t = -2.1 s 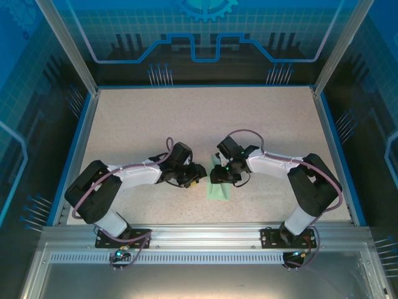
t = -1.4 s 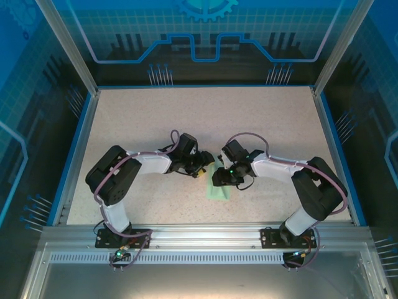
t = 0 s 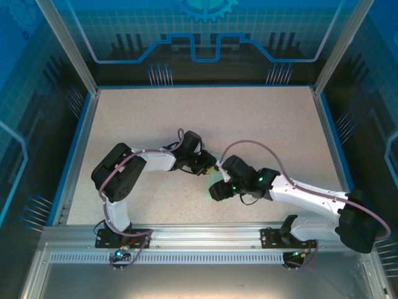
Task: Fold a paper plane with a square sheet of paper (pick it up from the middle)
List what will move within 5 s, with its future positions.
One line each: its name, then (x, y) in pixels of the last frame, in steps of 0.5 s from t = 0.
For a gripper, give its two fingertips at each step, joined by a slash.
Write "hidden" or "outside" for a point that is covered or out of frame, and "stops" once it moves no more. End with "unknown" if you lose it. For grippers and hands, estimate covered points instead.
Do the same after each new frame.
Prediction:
robot's left gripper: (215, 169)/(217, 167) (214, 170)/(217, 168) (214, 170)/(217, 167) (214, 171)/(217, 168) (204, 166)/(213, 160) (201, 174)/(207, 172) (210, 183)/(215, 180) (215, 180)/(220, 178) stops
robot's right gripper: (212, 191)/(224, 185) (204, 195)/(217, 185) (212, 195)/(220, 189) (214, 192)/(217, 189) (216, 187)/(216, 187) (221, 184)/(222, 184) (223, 184)/(224, 183) (224, 182)/(227, 182) stops

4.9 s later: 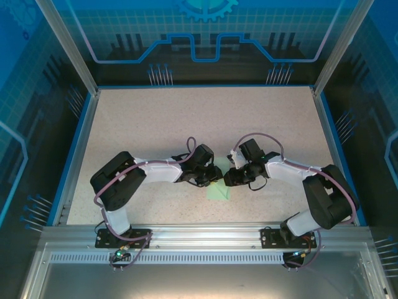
robot's right gripper: (225, 183)/(229, 182) (226, 180)/(226, 180) (226, 180)/(226, 180) (227, 179)/(228, 179) (226, 181)/(228, 180) (226, 180)/(227, 180) (225, 180)/(227, 179) (231, 173)/(235, 173) (222, 193)/(224, 193) (224, 194)/(227, 194) (226, 194)/(229, 194)

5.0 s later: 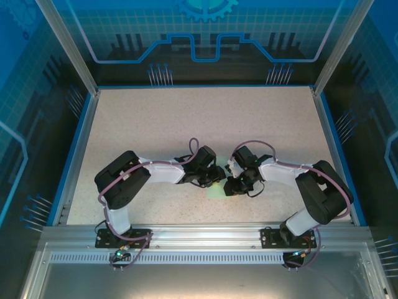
robot's right gripper: (226, 194)/(229, 194) (226, 194)/(229, 194) (226, 194)/(229, 194) (226, 192)/(229, 191) (222, 190)/(225, 190) (224, 192)/(227, 192) (228, 194)/(231, 194) (231, 196)/(234, 196) (236, 198)/(240, 198) (226, 190)/(228, 191) (227, 194)/(229, 194)

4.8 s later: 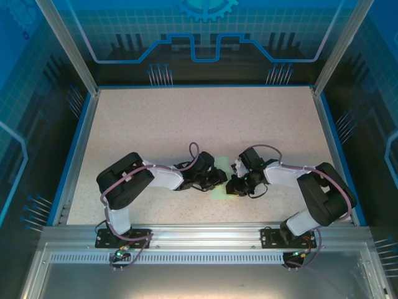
robot's left gripper: (222, 182)/(226, 180) (222, 178)/(226, 175) (223, 183)/(227, 181) (216, 179)/(220, 176) (208, 172)/(212, 170) (205, 167)/(209, 164) (218, 182)/(222, 179) (210, 180)/(214, 177) (200, 173)/(205, 170) (217, 181)/(221, 178) (217, 182)/(221, 180)

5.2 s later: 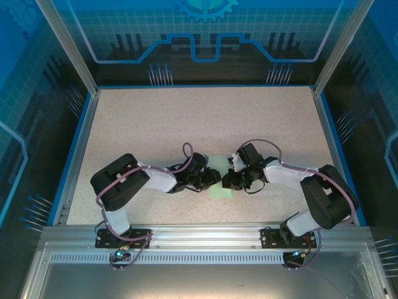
robot's right gripper: (222, 186)/(223, 187) (220, 187)/(222, 187) (225, 190)/(227, 190) (232, 193)/(234, 193) (236, 192)/(239, 193) (229, 192)/(231, 193) (234, 196)/(237, 197) (229, 182)/(236, 183) (226, 180)/(232, 182) stops

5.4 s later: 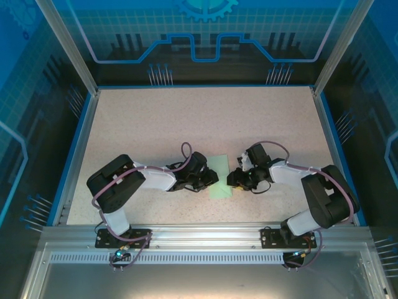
light green paper: (218, 176) (220, 174) (224, 170) (227, 166) hidden (220, 176) stops
robot's left gripper: (213, 182)/(217, 180) (213, 182)/(216, 180) (213, 182)/(217, 180) (206, 170)/(211, 167) (166, 169)/(174, 163) (158, 173)/(167, 167) (206, 175)/(211, 174) (211, 181)/(215, 180) stops
robot's right gripper: (227, 184)/(233, 186) (227, 186)/(232, 188) (225, 184)/(227, 185) (233, 172)/(234, 172) (240, 175)/(240, 174) (203, 188)/(213, 185) (235, 183)/(240, 185) (231, 182)/(238, 184) (229, 184)/(237, 186) (227, 183)/(233, 185) (225, 177)/(230, 179)

